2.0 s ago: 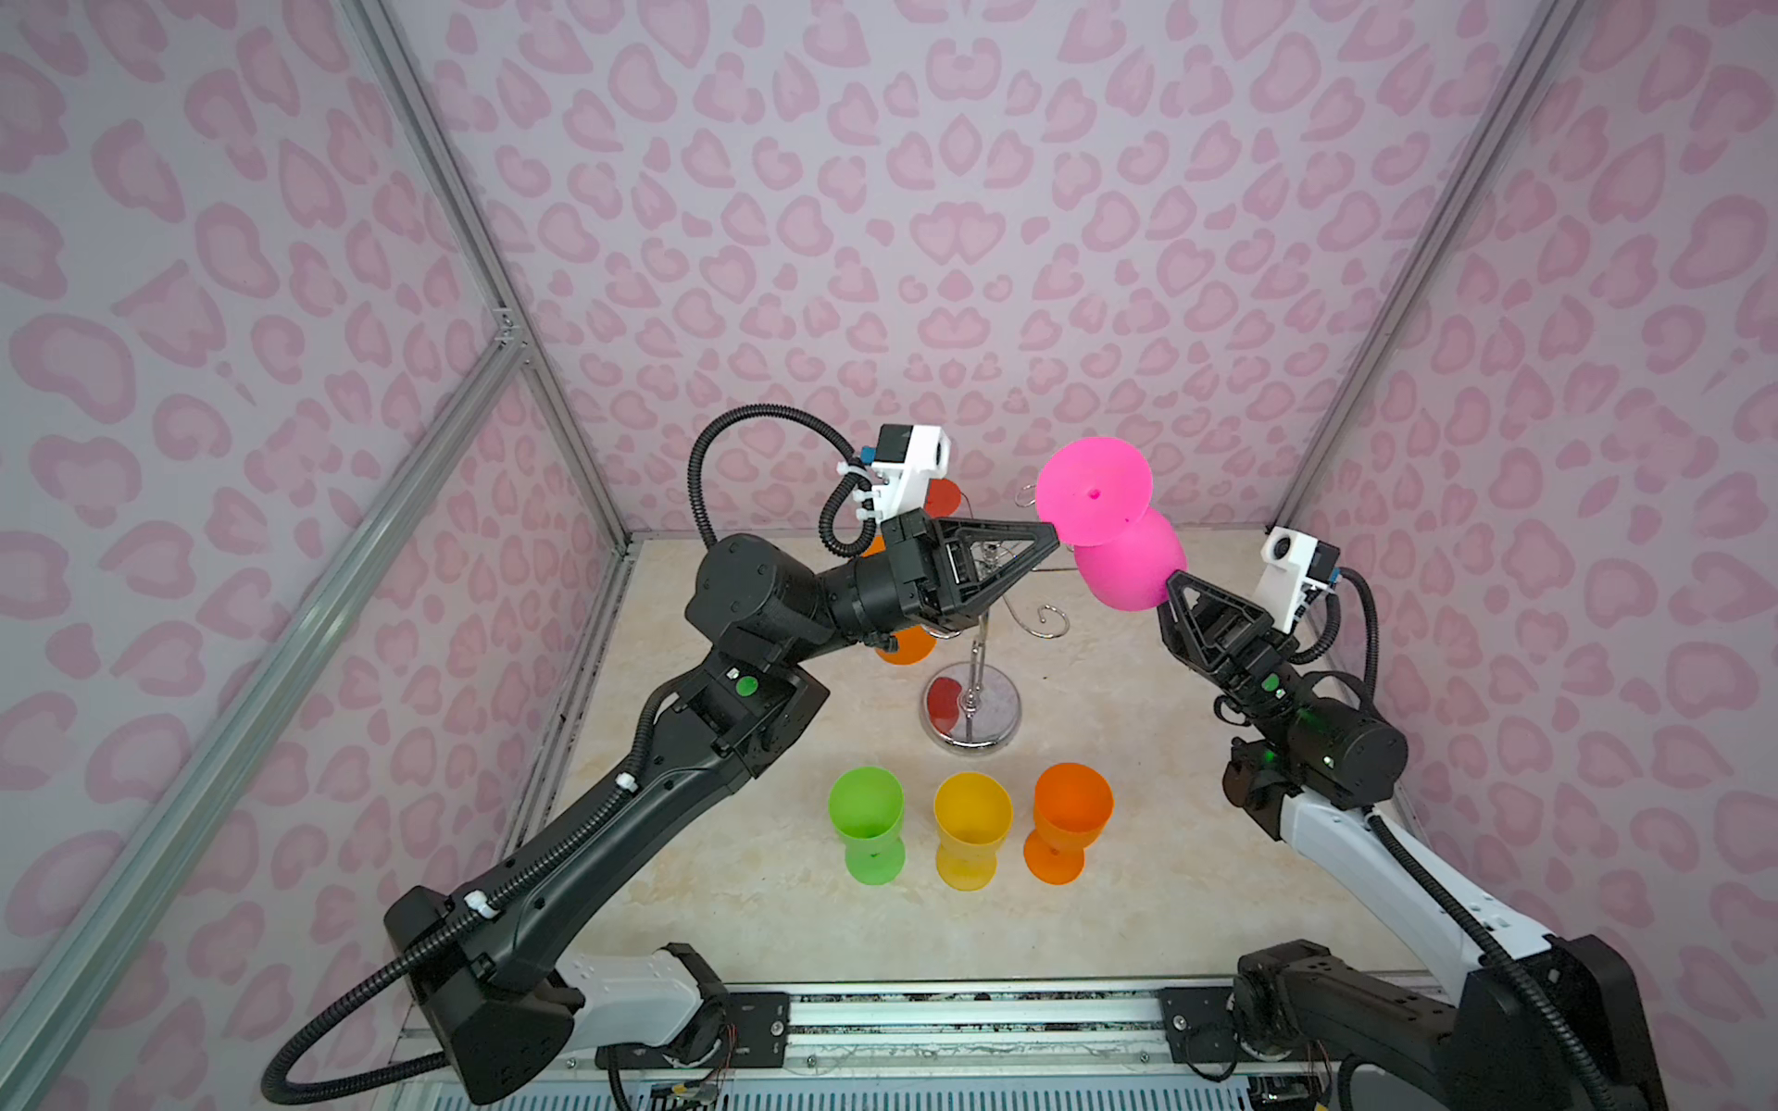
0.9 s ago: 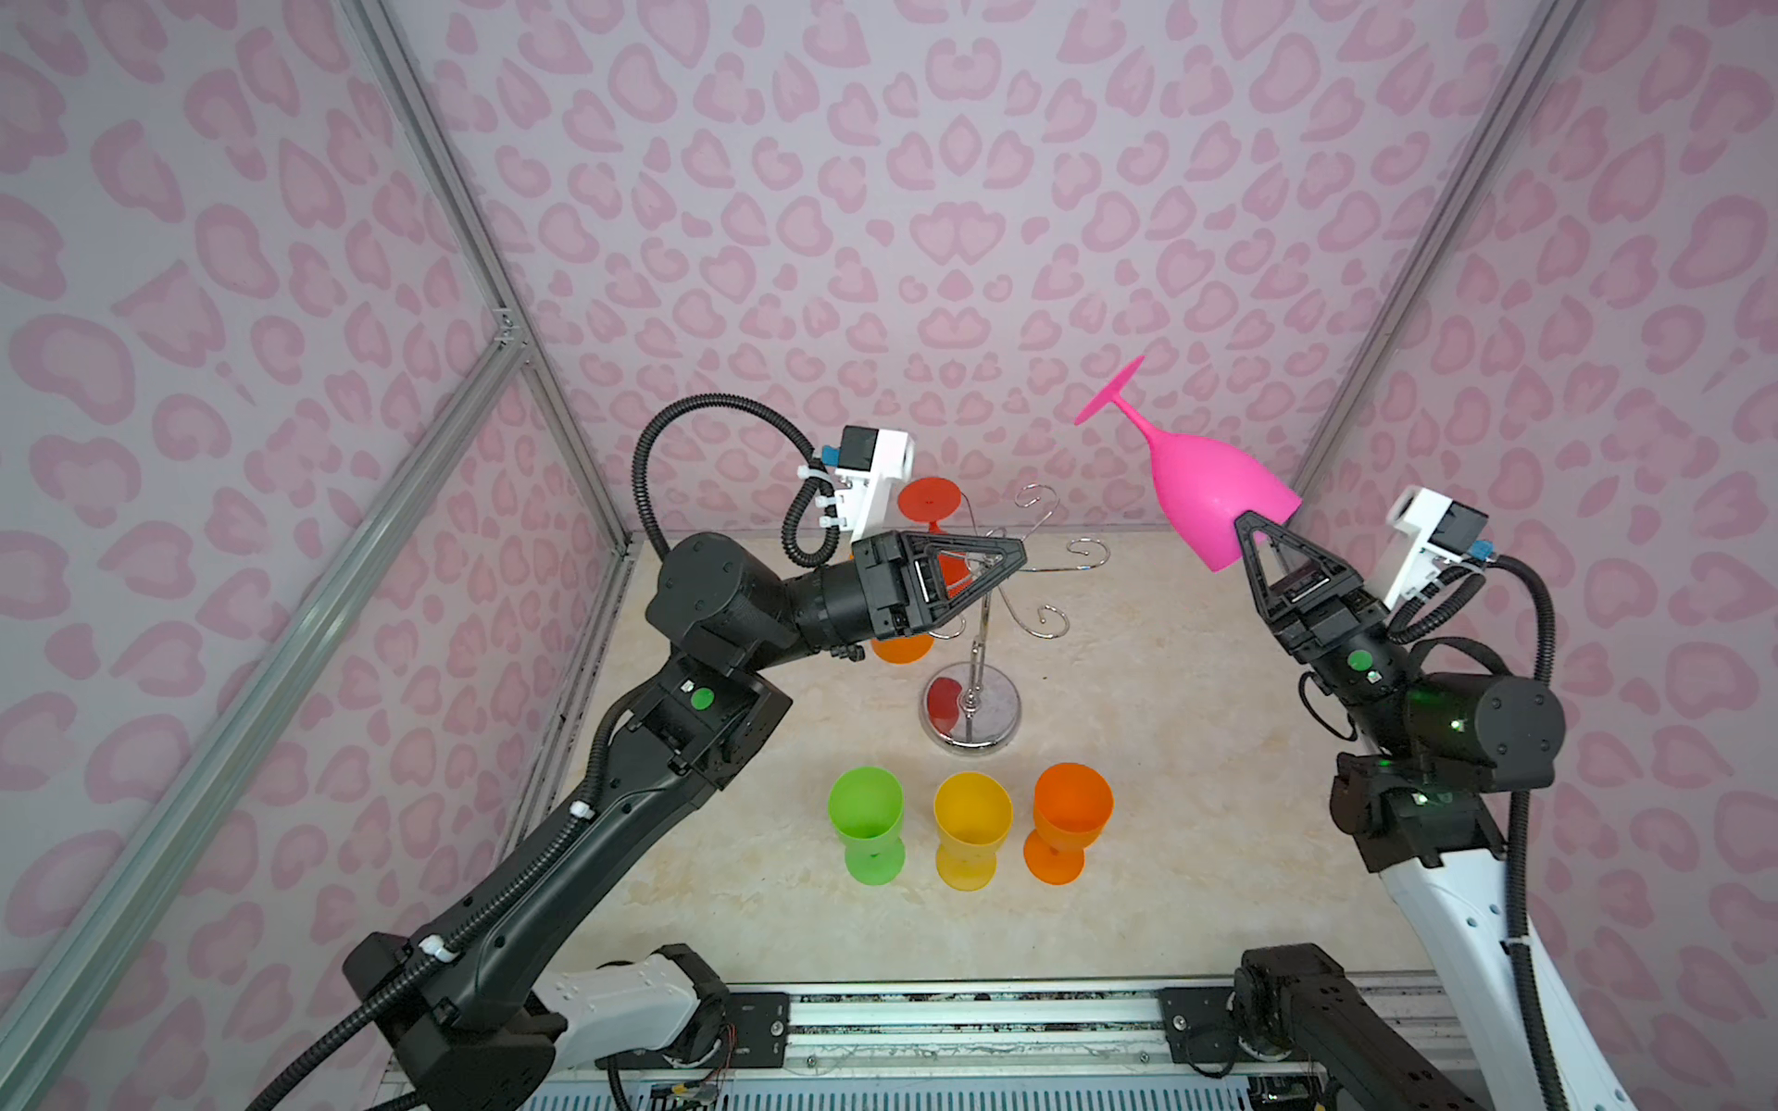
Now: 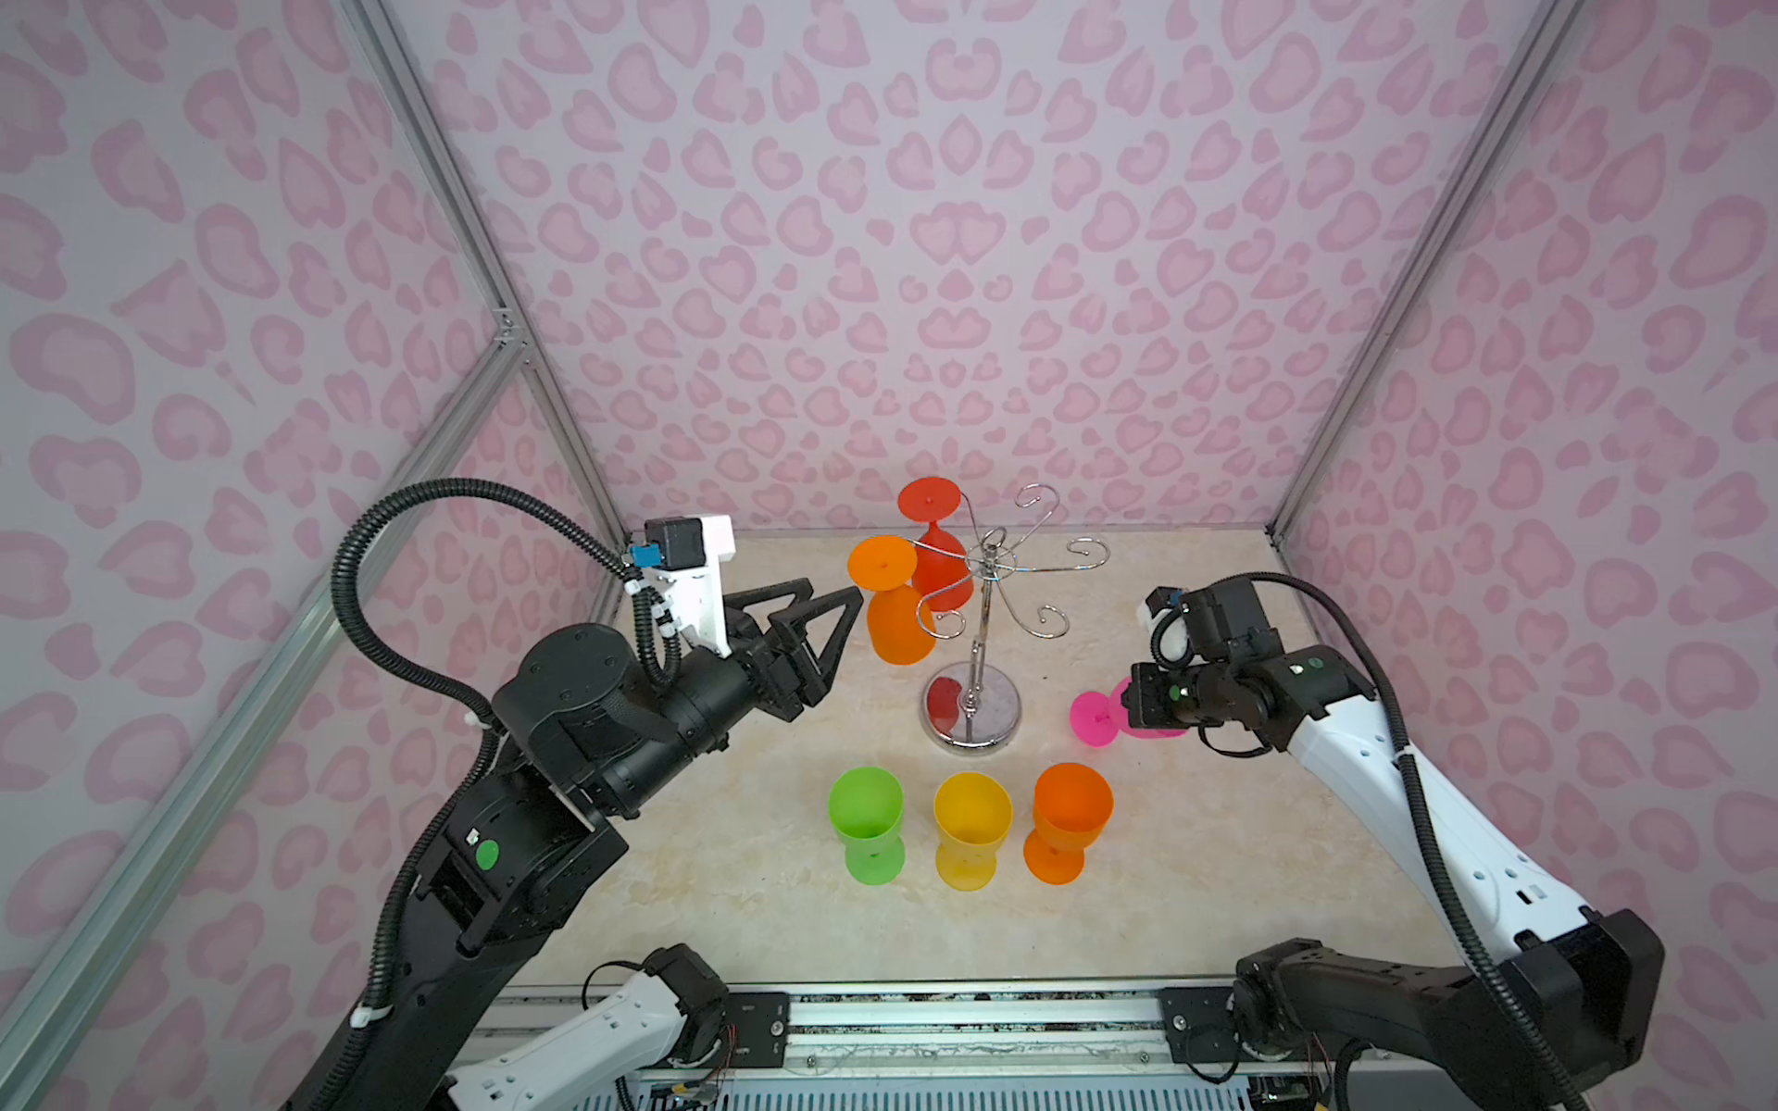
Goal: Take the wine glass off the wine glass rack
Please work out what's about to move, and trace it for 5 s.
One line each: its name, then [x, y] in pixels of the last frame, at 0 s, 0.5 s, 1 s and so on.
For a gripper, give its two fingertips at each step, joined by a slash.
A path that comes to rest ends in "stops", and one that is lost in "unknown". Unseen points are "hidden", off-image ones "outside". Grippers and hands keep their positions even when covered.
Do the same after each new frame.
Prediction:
pink plastic wine glass: [1145, 705] [1124, 717] [1106, 722] stops
robot's left gripper: [811, 583]/[858, 593] [808, 587]/[856, 596] [813, 591]/[860, 599] [813, 592]/[860, 601] [820, 585]/[867, 587] [818, 590]/[839, 564] [851, 578]/[860, 556] [857, 573]/[863, 557] [860, 572]/[864, 562] [864, 570]/[864, 569] [855, 559]/[856, 557]
robot's right gripper: [1125, 699]/[1127, 699] [1099, 719]/[1101, 719] [1081, 727]/[1082, 726] [1071, 727]/[1090, 722] [1098, 692]/[1125, 687] [1187, 658]/[1216, 664] stops

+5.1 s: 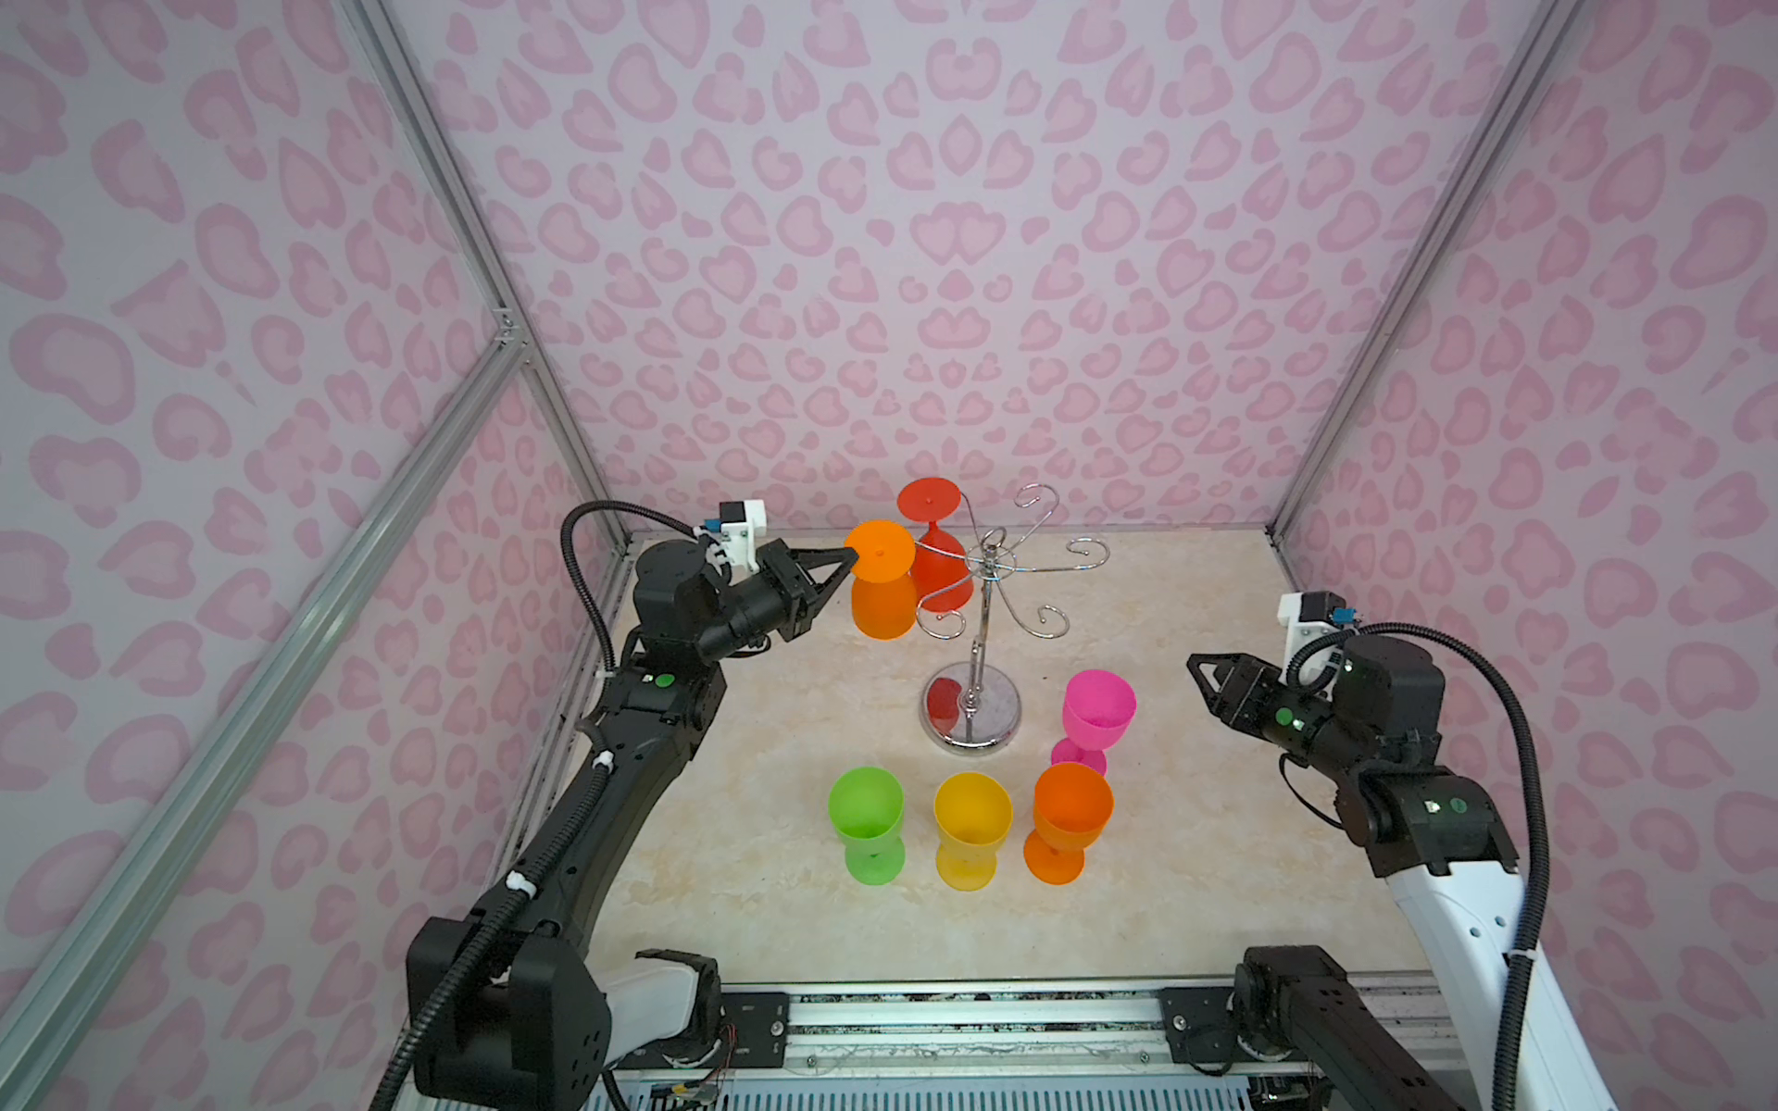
orange plastic wine glass: [881, 583] [883, 567] [903, 567] [898, 583] [869, 591] [841, 574] [965, 519] [1039, 531] [1075, 533] [1086, 536] [1089, 538]
robot's left gripper: [853, 555]/[854, 554] [856, 535]/[857, 534] [884, 540]/[885, 539] [886, 561]/[888, 560] [870, 591]/[872, 590] [795, 570]/[797, 570] [906, 522]/[906, 522] [945, 530]/[943, 530] [969, 526]/[967, 525] [979, 527]/[976, 526] [983, 523]/[981, 522]
robot's right gripper: [1191, 659]/[1214, 669] [1194, 661]/[1217, 671] [1189, 656]/[1211, 667] [1187, 657]/[1209, 668] [1186, 658]/[1207, 669] [1177, 628]/[1191, 637] [1126, 561]/[1127, 557] [1150, 543]/[1131, 535] [1156, 548]/[1134, 538] stops

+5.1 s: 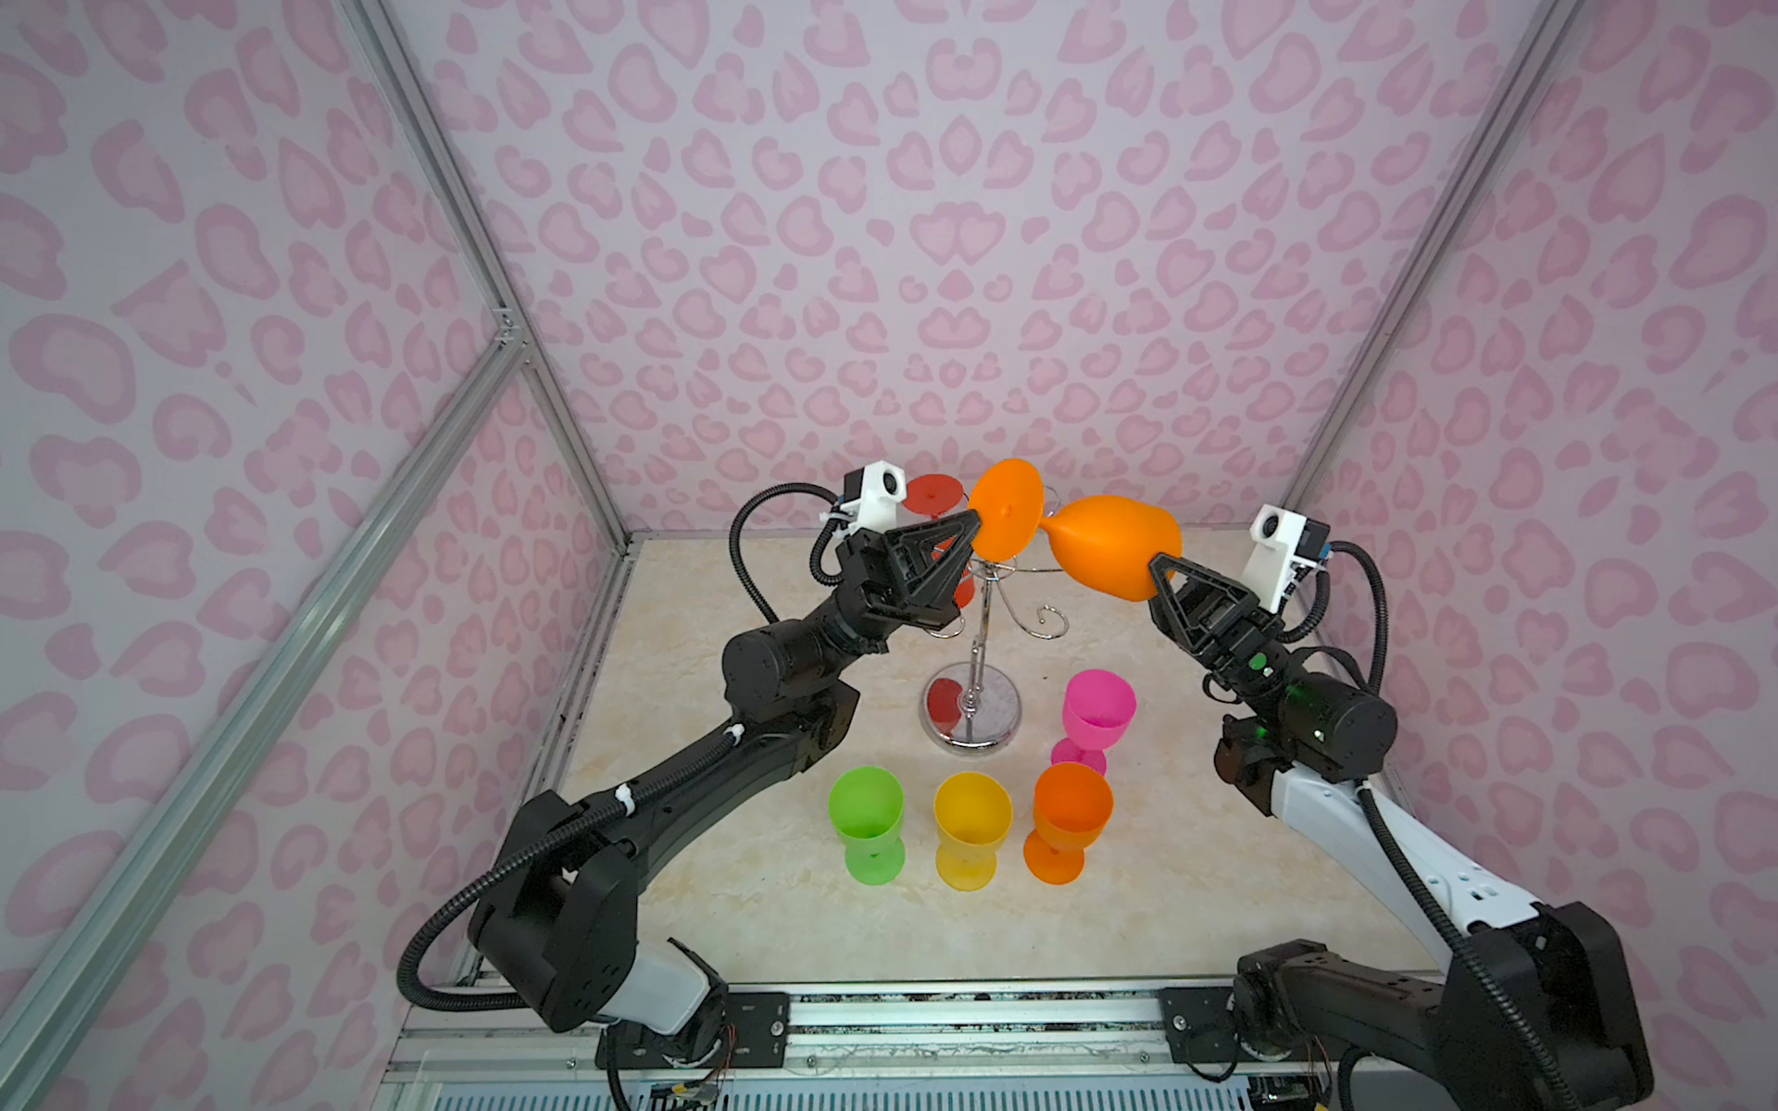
orange plastic wine glass: [1089, 539] [1107, 539] [1107, 514] [1060, 515] [1083, 534] [1236, 525] [1182, 617] [1151, 642] [1140, 644] stops
robot's left gripper: [983, 522]/[980, 521] [993, 525]/[974, 517] [1001, 546]/[967, 538] [935, 602]/[910, 643] [853, 622]/[868, 662] [856, 624]/[874, 660] [859, 624]/[878, 659] [877, 620]/[898, 651] [875, 623]/[896, 654] [876, 625]/[896, 657] [876, 603]/[901, 624]
robot's right gripper: [1155, 558]/[1143, 552] [1164, 555]/[1163, 555] [1171, 525]/[1170, 524] [1077, 529]/[1077, 528] [1039, 555]/[1040, 554] [1245, 516]/[1246, 517] [1146, 607]/[1147, 607] [1125, 631]/[1126, 631] [1109, 640]/[1110, 640] [1101, 635]/[1114, 634] [1123, 605]/[1142, 605]

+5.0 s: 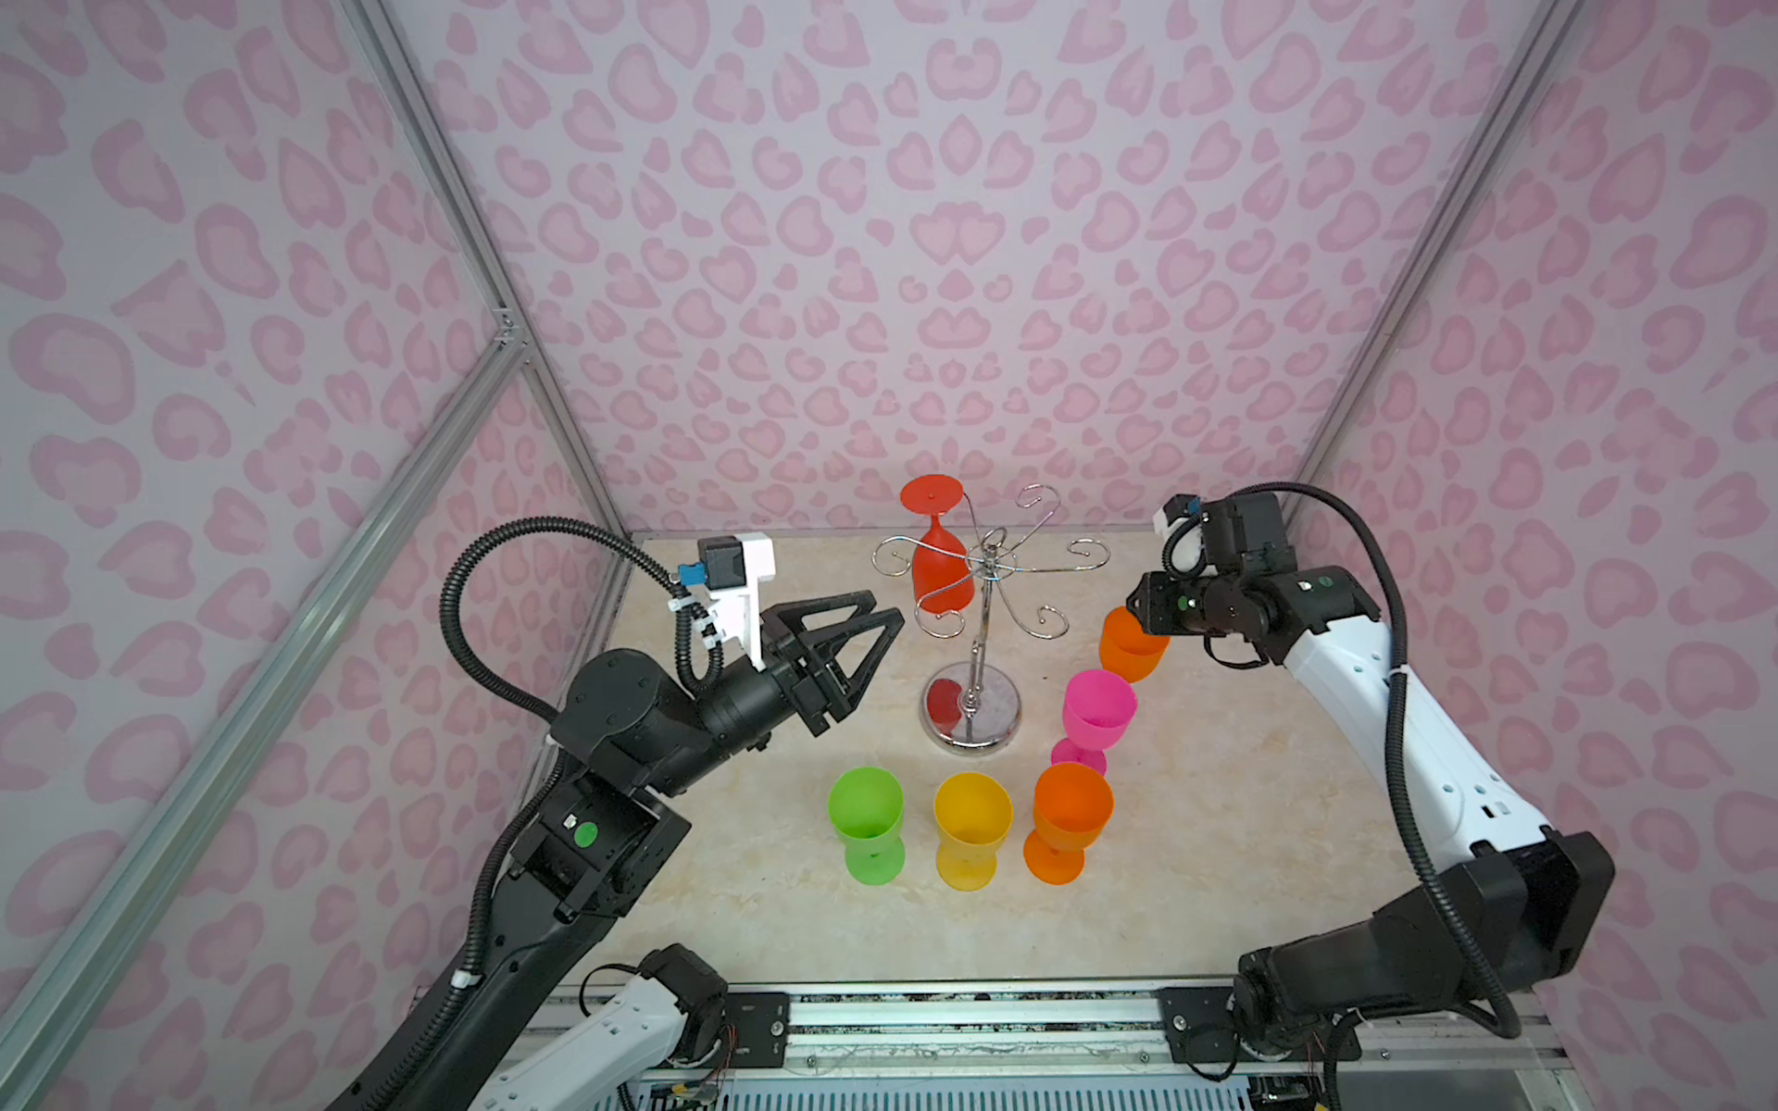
robot's left gripper: [872, 596]/[898, 614] [832, 474]/[851, 462] [873, 510]/[887, 492] [898, 506]/[910, 488] [906, 500]/[915, 484] [913, 498]/[919, 487] [917, 488]/[917, 487] [915, 479]/[915, 477] [932, 480]/[932, 479] [934, 499]/[934, 498] [917, 507]/[917, 505]
robot's right gripper: [1128, 604]/[1146, 605] [1186, 610]/[1210, 615] [1205, 625]/[1229, 631] [1203, 623]/[1226, 629] [1200, 625]/[1223, 631] stops

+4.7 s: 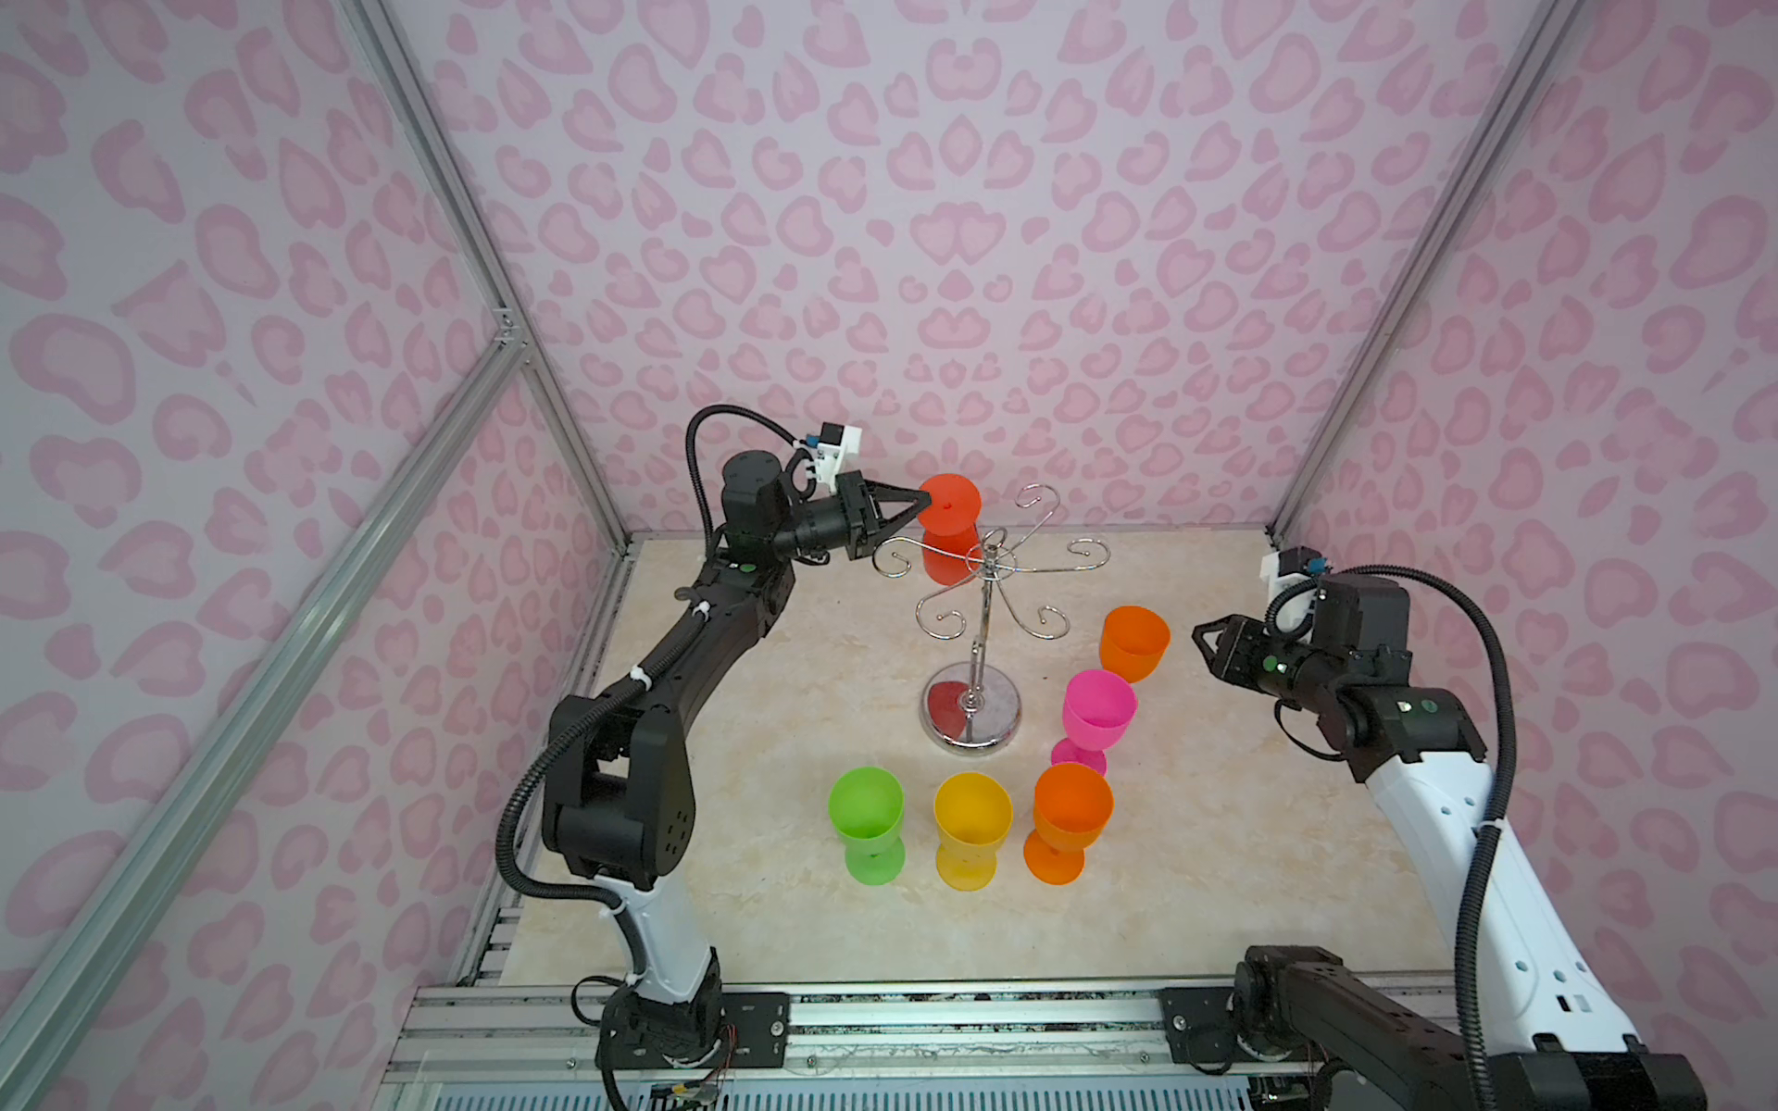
red plastic wine glass: [950, 533] [906, 538] [815, 518] [894, 503] [1010, 505] [1076, 508] [1081, 508] [1091, 512] [1113, 522] [1134, 535] [1239, 506]
robot's left gripper: [930, 501]/[931, 499] [896, 508]/[896, 507] [759, 513]/[759, 512] [802, 504]/[802, 505] [935, 494]/[933, 494] [972, 498]/[969, 498] [968, 496]/[965, 496] [991, 505]/[988, 504] [1009, 501]/[1006, 500] [1019, 492]/[1008, 488] [1053, 519]/[1010, 501]
robot's right gripper: [1195, 631]/[1216, 638] [1195, 632]/[1216, 639] [1201, 628]/[1221, 635] [1192, 560]/[1201, 562] [1161, 524]/[1153, 519] [1171, 535]/[1156, 523] [1178, 549]/[1165, 536] [1170, 568]/[1157, 547] [1151, 567]/[1146, 553] [1176, 588]/[1175, 587] [1265, 584]/[1265, 582]

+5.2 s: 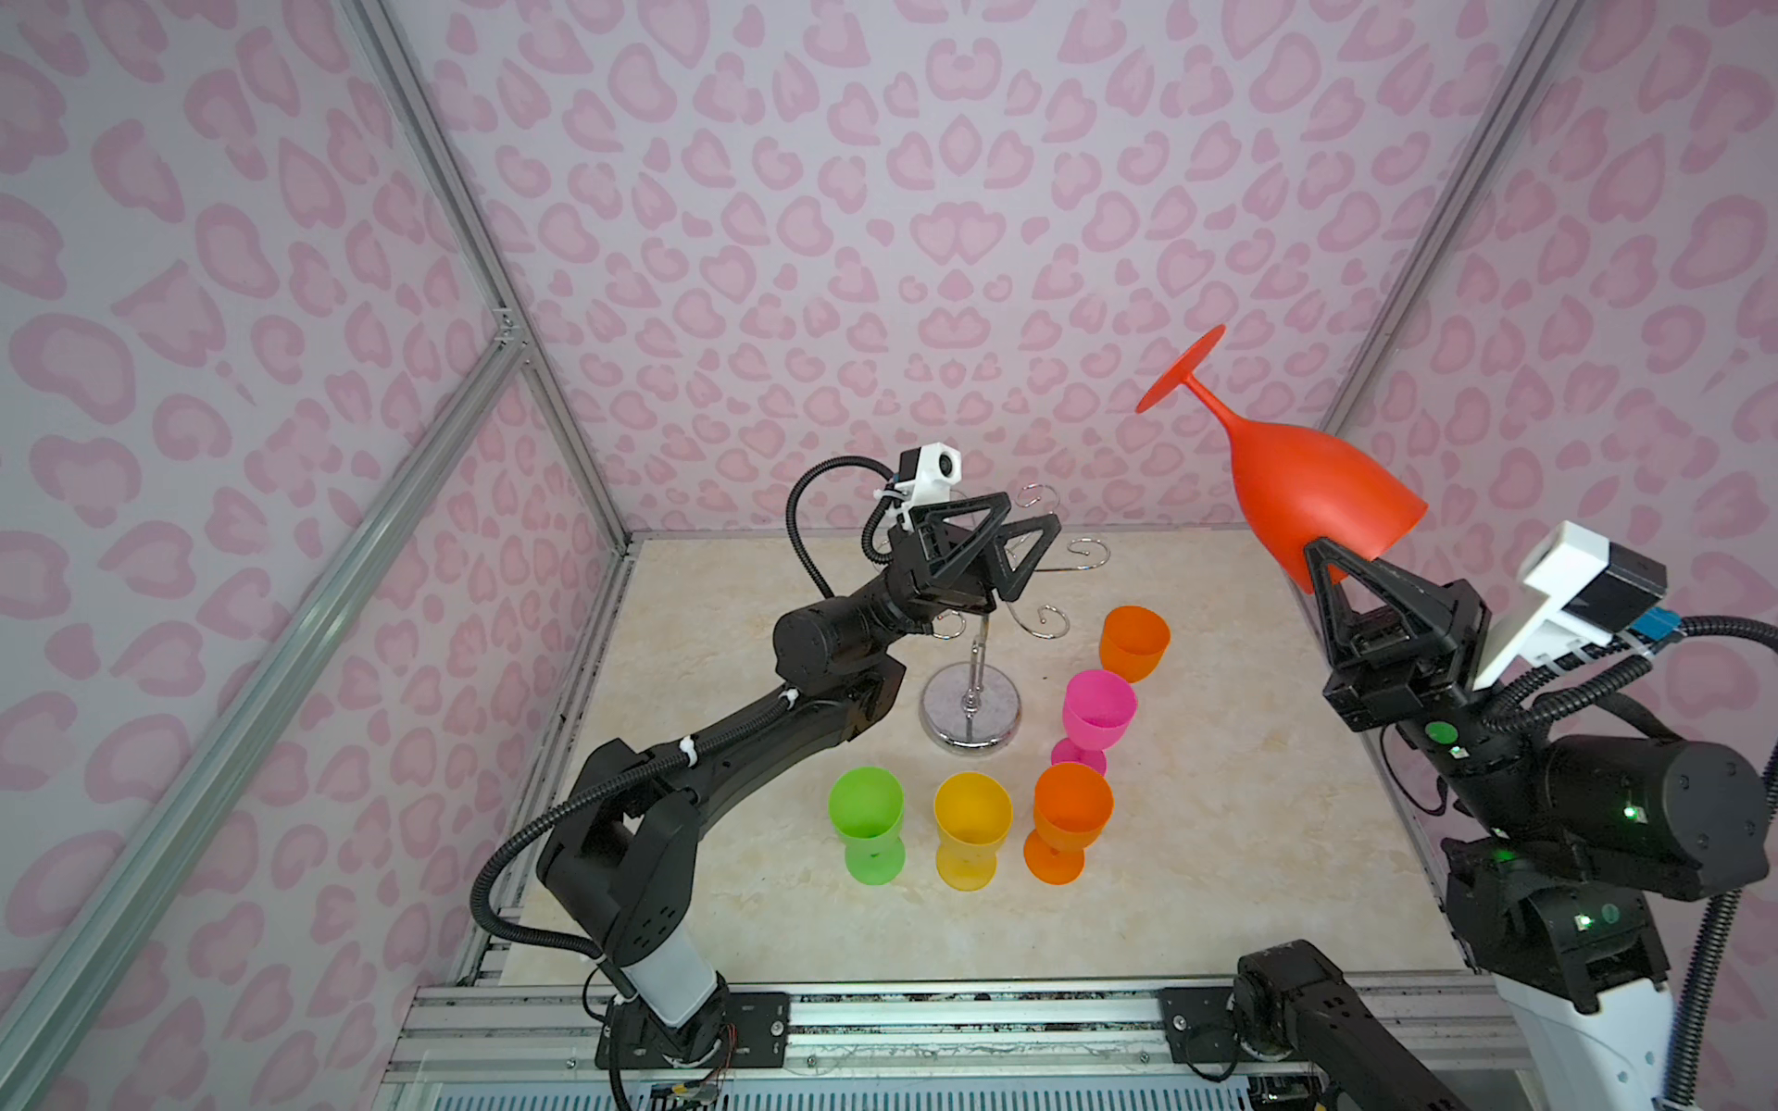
red plastic wine glass: [1300, 481] [1297, 533] [1218, 567] [1181, 594] [1172, 594] [1161, 589] stops
robot's left gripper: [1057, 524]/[1010, 506] [1054, 558]/[1009, 566] [1011, 598]/[989, 646] [1002, 611]/[996, 657] [1003, 613]/[998, 658] [1007, 613]/[1003, 656] [1008, 612]/[1005, 655] [1009, 614]/[1005, 656] [829, 553]/[886, 580] [679, 650]/[749, 639] [665, 671]/[725, 657]
robot's right gripper: [1307, 537]/[1308, 535] [1284, 540]/[1285, 540] [1202, 563]/[1203, 563] [1152, 589]/[1153, 589] [1143, 598]/[1145, 598] [1136, 590]/[1148, 591] [1138, 582]/[1152, 584] [1149, 565]/[1164, 566] [1214, 573]/[1233, 574] [1228, 652]/[1258, 658] [1232, 667]/[1265, 677]

